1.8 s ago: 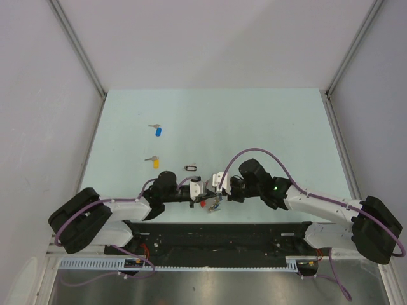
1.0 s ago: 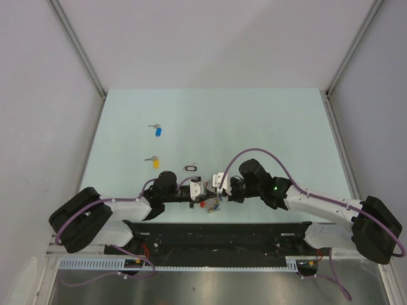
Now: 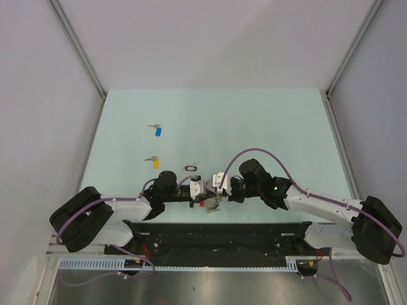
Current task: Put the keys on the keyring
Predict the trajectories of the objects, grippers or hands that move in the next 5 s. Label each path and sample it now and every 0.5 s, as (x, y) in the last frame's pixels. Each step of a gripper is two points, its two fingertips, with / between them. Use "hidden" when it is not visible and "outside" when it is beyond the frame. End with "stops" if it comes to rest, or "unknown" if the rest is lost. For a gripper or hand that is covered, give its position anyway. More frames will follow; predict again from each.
key with blue tag: (219, 197) (219, 197) (219, 197) (220, 197) (220, 197) (220, 197) (220, 197) (219, 197) (218, 197) (220, 195) (234, 181)
robot's left gripper: (216, 194)/(216, 194) (216, 194)/(216, 194) (216, 194)/(216, 194) (216, 194)/(216, 194) (217, 194)/(217, 194) (217, 194)/(217, 194) (217, 194)/(217, 194) (217, 195)/(217, 195) (218, 193)/(218, 193) (217, 192)/(217, 192) (211, 188)/(215, 197)
robot's right gripper: (220, 195)/(220, 195) (220, 194)/(220, 194) (220, 194)/(220, 194) (220, 194)/(220, 194) (220, 194)/(220, 194) (220, 195)/(220, 195) (220, 195)/(220, 195) (220, 195)/(220, 195) (219, 197)/(219, 197) (220, 194)/(220, 194) (233, 179)/(233, 179)

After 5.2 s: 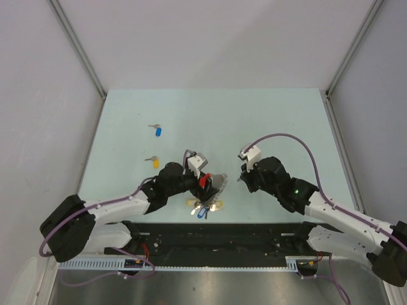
metal keyring holder with red handle: (209, 193) (209, 193) (199, 194) (193, 193) (192, 193) (192, 194) (191, 197) stops
key with blue tag: (240, 179) (250, 180) (248, 183) (245, 180) (240, 182) (243, 182) stops
robot's left gripper: (206, 176)/(219, 189) (211, 188)/(223, 197) (189, 192)/(200, 197) (193, 166)/(205, 172) (203, 168)/(211, 173) (210, 174)/(212, 175) (212, 186)/(215, 189) (204, 181)/(213, 190) (208, 185)/(210, 187) (213, 187)/(213, 188) (212, 195)/(216, 201)
robot's right gripper: (241, 176)/(241, 176) (252, 176)/(252, 176) (250, 179)/(250, 179) (245, 176)/(245, 176) (242, 177)/(242, 177) (244, 177)/(244, 177) (246, 178)/(246, 178) (245, 179)/(245, 179) stops

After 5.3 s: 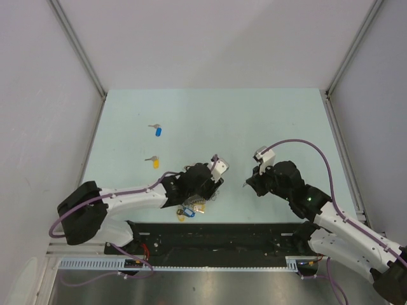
metal keyring holder with red handle: (194, 198) (194, 198) (194, 198) (194, 198) (193, 198) (191, 198) (188, 199) stops
key with blue tag: (245, 184) (245, 185) (246, 186) (246, 186) (246, 186) (246, 186) (245, 186) (246, 187) (248, 186) (253, 180) (252, 173)
robot's left gripper: (209, 180)/(217, 188) (211, 180)/(218, 187) (215, 184)/(221, 191) (215, 188)/(216, 189) (216, 182)/(216, 182) (209, 186)/(209, 186) (205, 187)/(205, 187) (203, 187)/(204, 187) (197, 167)/(212, 177) (173, 161)/(193, 171) (151, 159)/(174, 169)
robot's right gripper: (247, 180)/(247, 180) (247, 180)/(247, 180) (247, 181)/(247, 181) (248, 182)/(248, 182) (248, 181)/(248, 181) (248, 182)/(248, 182) (247, 182)/(247, 182) (247, 183)/(247, 183) (250, 182)/(250, 182) (254, 173)/(254, 173) (253, 166)/(258, 165)

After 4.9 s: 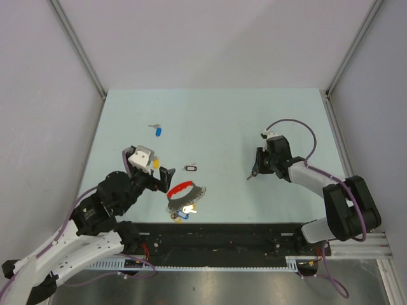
robot's left gripper: (151, 158)/(174, 168) (148, 159)/(171, 169) (149, 159)/(172, 168) (149, 159)/(172, 169) (150, 159)/(172, 169) (150, 159)/(172, 169) (142, 157)/(166, 165) (142, 157)/(166, 165) (143, 157)/(166, 165) (158, 164)/(179, 172) (178, 183)/(197, 188)
robot's right gripper: (254, 168)/(258, 167) (226, 172)/(230, 169) (205, 187)/(207, 183) (200, 190)/(201, 187) (199, 204)/(200, 200) (203, 189)/(204, 184) (205, 193)/(204, 187) (202, 190)/(202, 185) (202, 189)/(202, 183) (210, 172)/(213, 166) (232, 167)/(249, 159)

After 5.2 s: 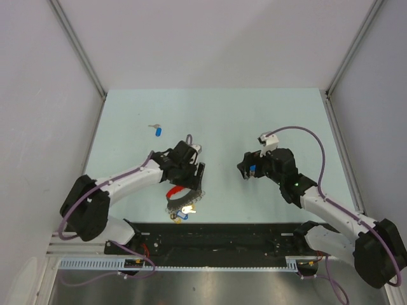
metal keyring holder with red handle: (184, 199) (184, 199) (184, 199) (185, 199) (189, 197) (193, 194) (196, 191) (197, 191) (198, 191) (198, 191) (204, 188)
robot's left gripper: (186, 185)/(200, 189) (196, 186)/(199, 186) (194, 185)/(197, 186) (198, 187)/(198, 187) (204, 179)/(204, 179) (207, 176)/(207, 176) (207, 172)/(207, 172) (208, 173)/(208, 173) (209, 172)/(209, 172) (209, 173)/(209, 173) (200, 173)/(208, 179)
robot's right gripper: (238, 165)/(255, 159) (243, 160)/(261, 156) (243, 161)/(261, 156) (243, 162)/(260, 158) (236, 165)/(251, 159) (224, 174)/(230, 169) (213, 177)/(216, 174) (211, 173)/(212, 171) (210, 173)/(211, 172) (209, 173)/(209, 173) (213, 167)/(213, 167)

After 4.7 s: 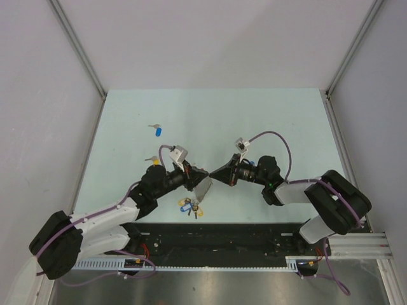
metal keyring holder with red handle: (198, 191) (207, 186) (212, 185) (212, 187) (212, 187) (211, 187) stops
robot's left gripper: (208, 173)/(208, 173) (199, 173)/(208, 180) (203, 168)/(212, 180) (211, 169)/(216, 179) (214, 179)/(215, 183) (215, 178)/(216, 183) (216, 181)/(216, 181) (213, 182)/(213, 182) (214, 179)/(214, 179) stops
robot's right gripper: (210, 173)/(210, 173) (214, 167)/(214, 167) (218, 172)/(218, 172) (218, 176)/(218, 176) (217, 177)/(217, 177) (216, 179)/(216, 179) (216, 180)/(216, 180) (221, 176)/(223, 171) (215, 183)/(218, 177) (221, 175)/(224, 170) (219, 179)/(222, 174)

